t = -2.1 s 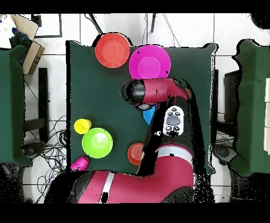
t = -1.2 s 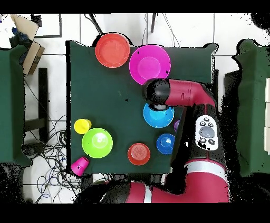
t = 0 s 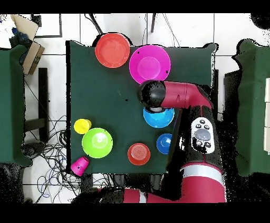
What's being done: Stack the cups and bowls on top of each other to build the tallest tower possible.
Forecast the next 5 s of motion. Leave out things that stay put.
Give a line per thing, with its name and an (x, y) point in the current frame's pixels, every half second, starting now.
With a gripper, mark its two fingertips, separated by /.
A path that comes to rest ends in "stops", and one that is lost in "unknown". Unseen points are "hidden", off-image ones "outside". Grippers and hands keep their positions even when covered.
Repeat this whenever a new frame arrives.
gripper: (156, 99)/(165, 99) (153, 101)/(162, 101) (154, 101)/(163, 102) (154, 103)/(162, 103) (151, 110)/(160, 110) (147, 112)/(155, 112) (143, 113)/(152, 113) (142, 113)/(151, 113) (142, 113)/(150, 113) (141, 114)/(149, 114) (140, 115)/(148, 114)

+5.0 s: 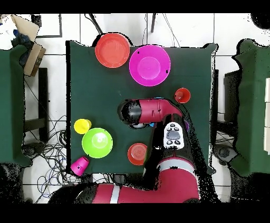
light blue bowl: (159, 113) (159, 113) (159, 113) (159, 113) (159, 113) (159, 113) (158, 113) (156, 116) (154, 119) (156, 119) (160, 121)
gripper: (140, 115)/(148, 115) (140, 118)/(148, 117) (140, 120)/(148, 119) (141, 121)/(149, 120) (142, 121)/(149, 120) (142, 121)/(150, 121) (143, 122)/(150, 121) (143, 124)/(150, 123) (143, 124)/(150, 123) (144, 124)/(149, 123) (148, 120)/(149, 120)

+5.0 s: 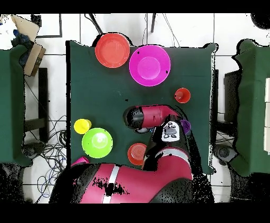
light blue bowl: (160, 121) (160, 121) (161, 120) (162, 119) (163, 117) (163, 114) (163, 113) (163, 112) (162, 111) (162, 111) (161, 109)
gripper: (148, 120)/(149, 120) (148, 120)/(149, 120) (148, 120)/(149, 120) (149, 119)/(150, 119) (150, 116)/(150, 116) (150, 115)/(150, 115) (150, 114)/(150, 114) (150, 115)/(150, 115) (150, 115)/(150, 115) (149, 115)/(149, 115) (148, 112)/(148, 112)

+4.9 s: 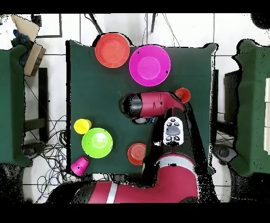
light blue bowl: (161, 109) (160, 107) (159, 104) (159, 101) (159, 99) (161, 99) (164, 101) (166, 103) (163, 105) (160, 106) (159, 105)
gripper: (148, 112)/(148, 112) (148, 111)/(148, 111) (147, 108)/(147, 108) (147, 104)/(147, 104) (146, 102)/(146, 102) (147, 101)/(147, 101) (150, 102)/(150, 102) (151, 103)/(151, 103) (149, 106)/(149, 106) (145, 106)/(145, 106) (143, 104)/(143, 104)

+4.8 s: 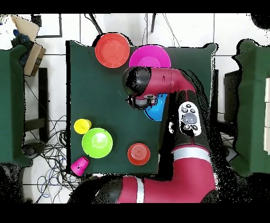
light blue bowl: (159, 106) (159, 104) (159, 101) (159, 98) (160, 97) (162, 94) (166, 93) (168, 92) stops
gripper: (144, 105)/(144, 105) (143, 103)/(143, 103) (144, 99)/(144, 99) (145, 97)/(145, 97) (146, 96)/(146, 96) (147, 93)/(147, 93) (151, 91)/(151, 91) (153, 90)/(153, 90) (153, 91)/(153, 91) (153, 93)/(153, 93) (153, 90)/(153, 90)

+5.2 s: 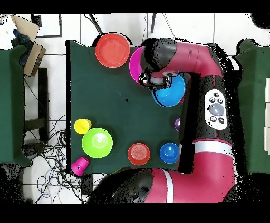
light blue bowl: (168, 90) (171, 90) (176, 90) (176, 91) (174, 90) (177, 89) (178, 87) (176, 86) (183, 86) (190, 88) (192, 89)
gripper: (153, 89)/(153, 89) (156, 88)/(156, 88) (161, 88)/(161, 88) (161, 88)/(161, 88) (160, 87)/(160, 87) (162, 86)/(162, 86) (163, 84)/(163, 84) (162, 83)/(162, 83) (170, 83)/(170, 83) (177, 85)/(177, 85) (179, 86)/(179, 86)

